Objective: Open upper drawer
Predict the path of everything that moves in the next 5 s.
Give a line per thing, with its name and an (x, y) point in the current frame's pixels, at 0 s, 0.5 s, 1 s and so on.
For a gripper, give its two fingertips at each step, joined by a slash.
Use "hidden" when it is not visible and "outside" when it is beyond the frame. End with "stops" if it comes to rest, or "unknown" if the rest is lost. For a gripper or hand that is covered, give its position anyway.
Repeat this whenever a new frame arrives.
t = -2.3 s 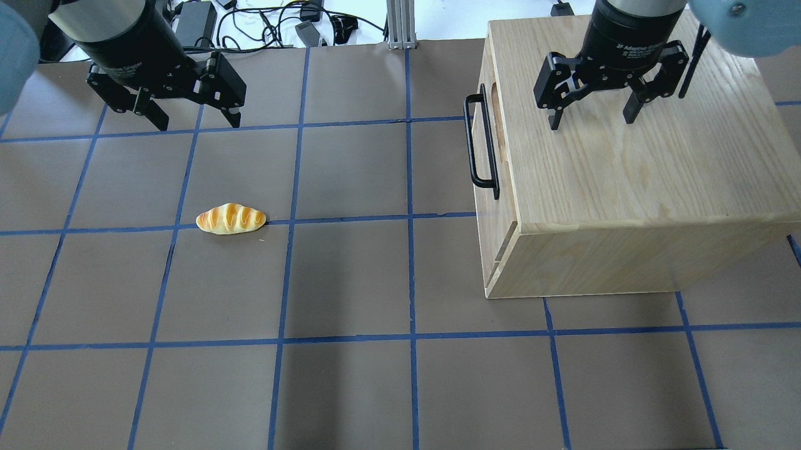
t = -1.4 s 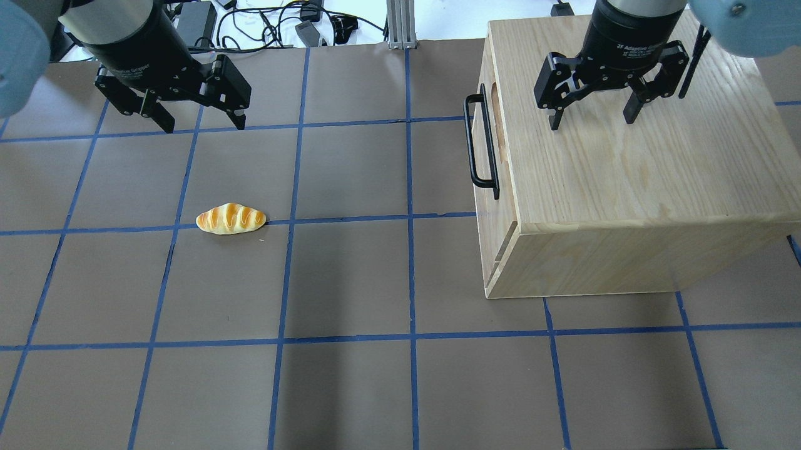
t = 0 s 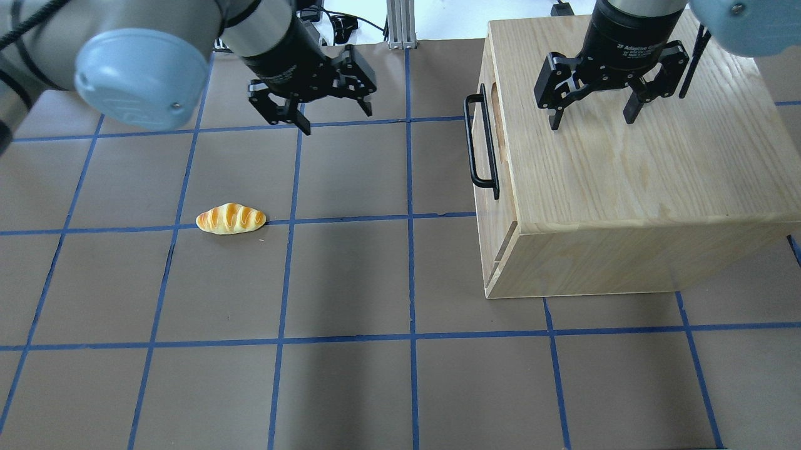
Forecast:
wooden upper drawer with black handle: (593, 144) (593, 144) (593, 144) (593, 144) (593, 144) (591, 144) (588, 144) (581, 144) (575, 145) (556, 146) (534, 147)
robot's left gripper: (342, 135)/(397, 116) (405, 152)/(457, 126) (417, 159)/(467, 131) (421, 164)/(469, 136) (430, 164)/(478, 135) (428, 166)/(476, 139) (425, 167)/(473, 142) (415, 164)/(464, 144) (405, 162)/(456, 147) (387, 161)/(438, 148) (358, 158)/(408, 146)

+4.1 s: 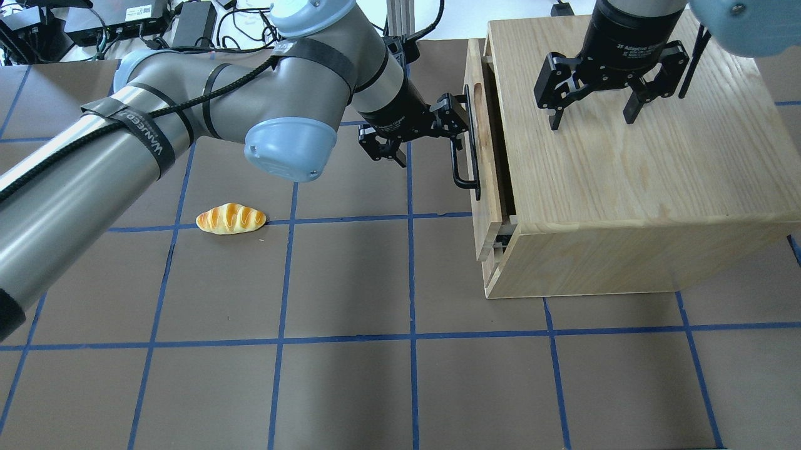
wooden upper drawer with black handle: (574, 145) (552, 146) (530, 147) (514, 148) (514, 148) (514, 148) (514, 148) (512, 148) (510, 148) (497, 148) (475, 149)
robot's left gripper: (403, 162)/(454, 148) (383, 160)/(434, 148) (353, 158)/(404, 146) (334, 161)/(384, 150) (333, 155)/(383, 141) (347, 161)/(397, 145) (347, 165)/(397, 150) (343, 164)/(393, 151) (345, 165)/(395, 152) (338, 163)/(387, 154) (320, 166)/(370, 160)

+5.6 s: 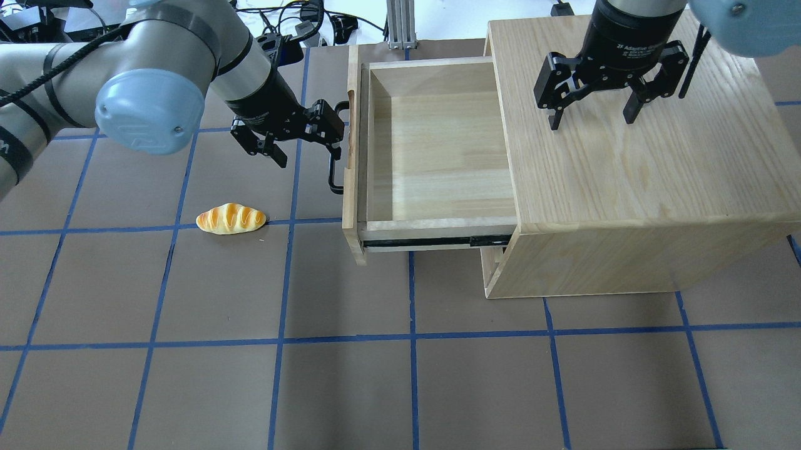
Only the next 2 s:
robot's left gripper: (287, 163)/(337, 156) (267, 152)/(320, 145) (171, 132)/(235, 132) (146, 127)/(214, 129) (147, 126)/(214, 128)

